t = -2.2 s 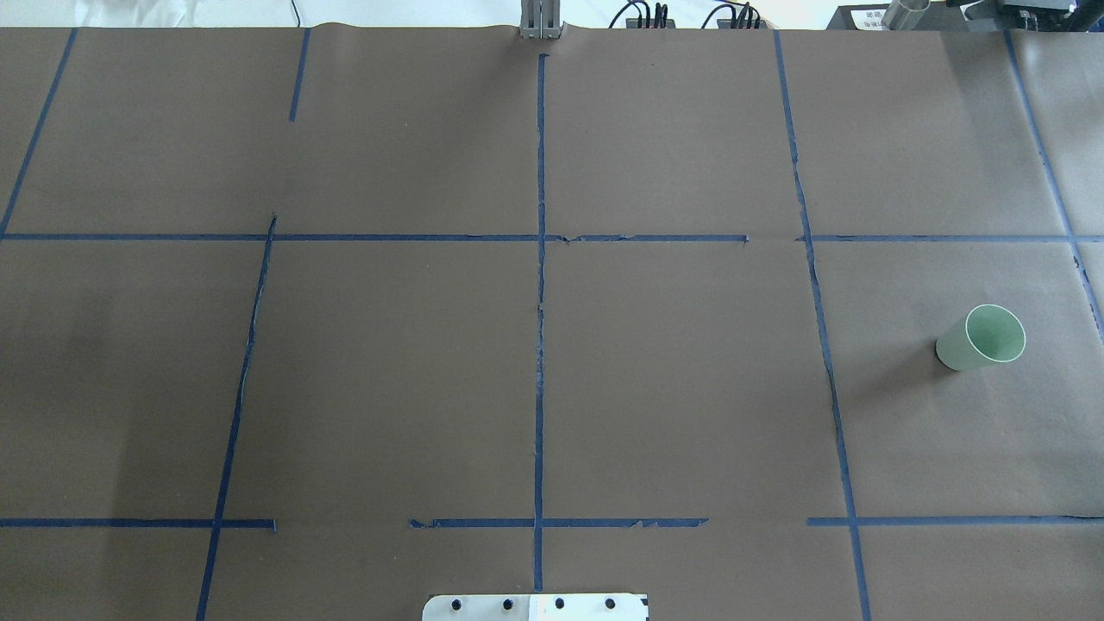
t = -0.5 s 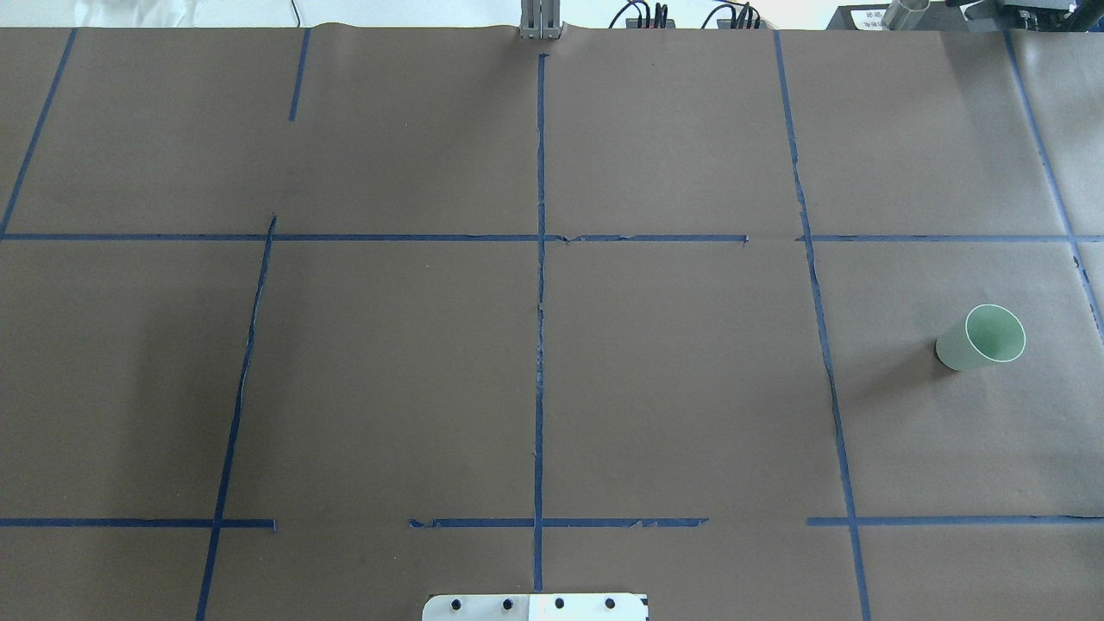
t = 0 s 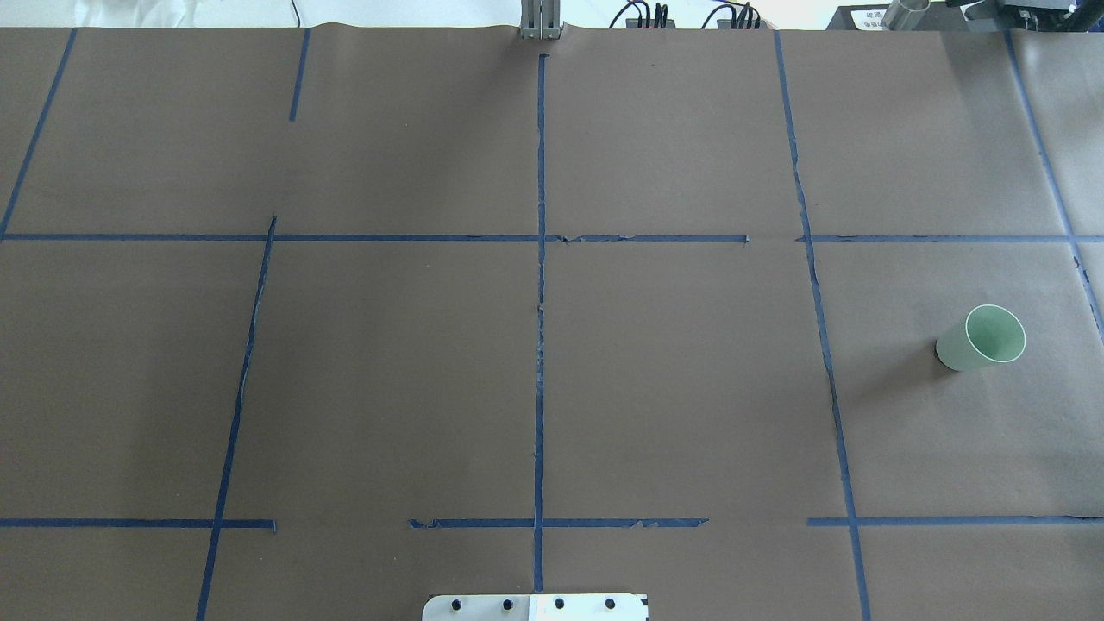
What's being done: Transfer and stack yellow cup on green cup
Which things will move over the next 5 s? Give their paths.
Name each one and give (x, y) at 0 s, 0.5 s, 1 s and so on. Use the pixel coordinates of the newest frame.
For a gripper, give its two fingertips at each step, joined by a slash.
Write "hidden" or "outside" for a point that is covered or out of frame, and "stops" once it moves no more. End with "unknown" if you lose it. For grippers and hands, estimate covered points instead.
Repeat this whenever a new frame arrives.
yellow cup: hidden hidden (398, 29) (452, 75) (513, 130) (536, 150) stops
robot's left gripper: outside outside (343, 17)/(397, 19) (437, 82)/(491, 80) (494, 138)/(547, 138) (514, 153)/(565, 151) stops
robot's right gripper: outside outside (1048, 200)/outside (922, 146)/(991, 144) (820, 122)/(896, 130) (704, 86)/(783, 97) (607, 64)/(687, 75) (550, 84)/(629, 93) (536, 118)/(613, 123) (541, 136)/(612, 138) (548, 144)/(613, 145)

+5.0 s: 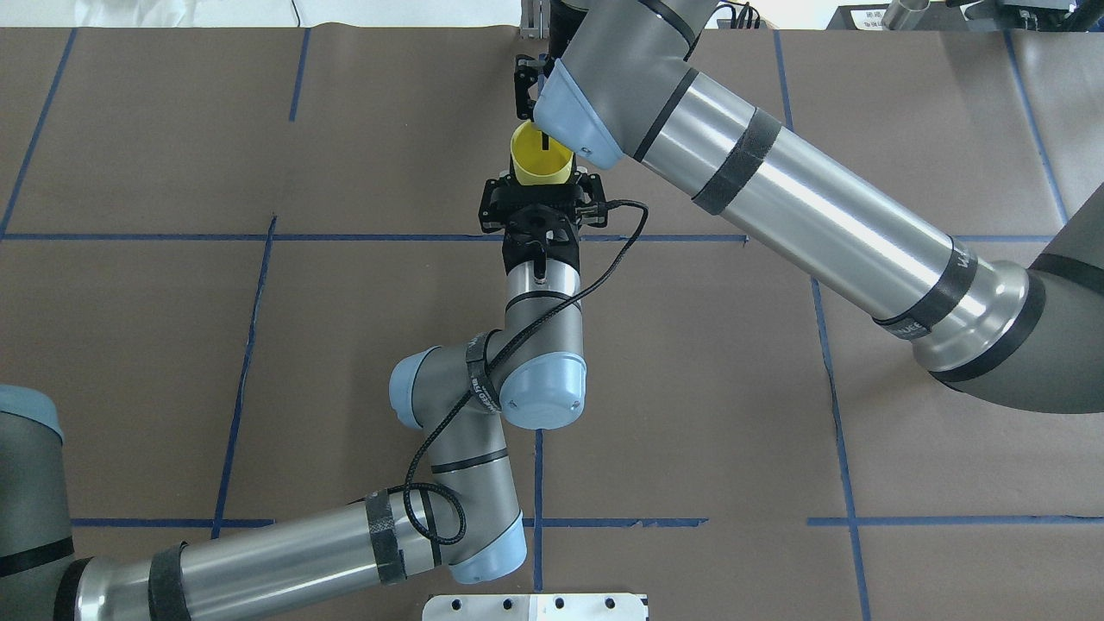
yellow cup: (542, 155) (543, 155) (540, 154) (535, 153) (535, 139) (553, 76) (592, 33) (684, 32) (804, 60) (917, 94) (1016, 203)
robot's left gripper: (519, 156)/(570, 154) (519, 156)/(571, 154) (516, 156)/(572, 154) (515, 155)/(573, 154) (508, 158)/(572, 159) (494, 166)/(564, 168) (491, 155)/(562, 160) (444, 102)/(518, 114) (353, 94)/(424, 109) (245, 121)/(323, 135) (106, 101)/(186, 114)
robot's right gripper: (548, 144)/(613, 145) (568, 150)/(590, 150) (570, 151)/(585, 151) (568, 155)/(571, 155) (564, 140)/(567, 140) (579, 77)/(583, 78) (622, 2)/(625, 3) (717, 15)/(720, 16) (842, 42)/(845, 42) (955, 89)/(958, 89) (1054, 196)/(1057, 195)

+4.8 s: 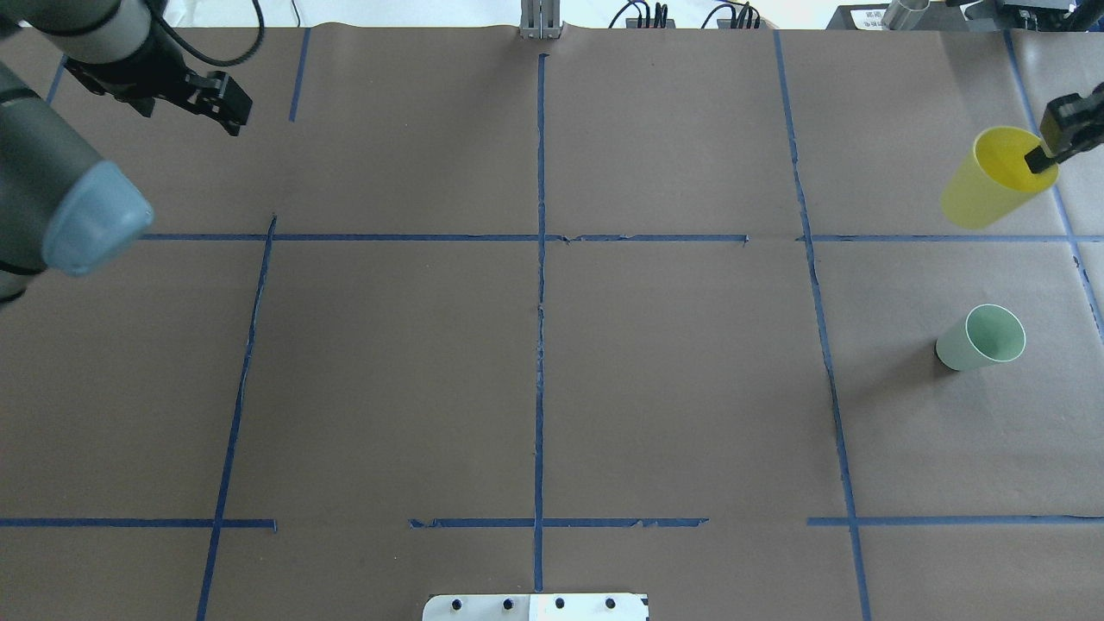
yellow cup: (999, 178) (1050, 254) (1044, 276) (1035, 295) (1028, 312) (1018, 318) (992, 331) stops
robot's left gripper: (155, 110)/(236, 126) (52, 115)/(129, 121) (46, 122)/(122, 127) (46, 122)/(122, 127) (46, 122)/(122, 127) (45, 122)/(122, 127) (44, 121)/(121, 126) (31, 137)/(104, 149) outside outside outside
robot's right gripper: (1028, 163)/(1031, 163) (1085, 242)/(1087, 242) (1084, 270)/(1086, 269) (1059, 292)/(1062, 292) (1055, 301)/(1057, 300) (1046, 303)/(1051, 302) (1023, 303)/(1051, 296) (1072, 261)/outside outside outside outside

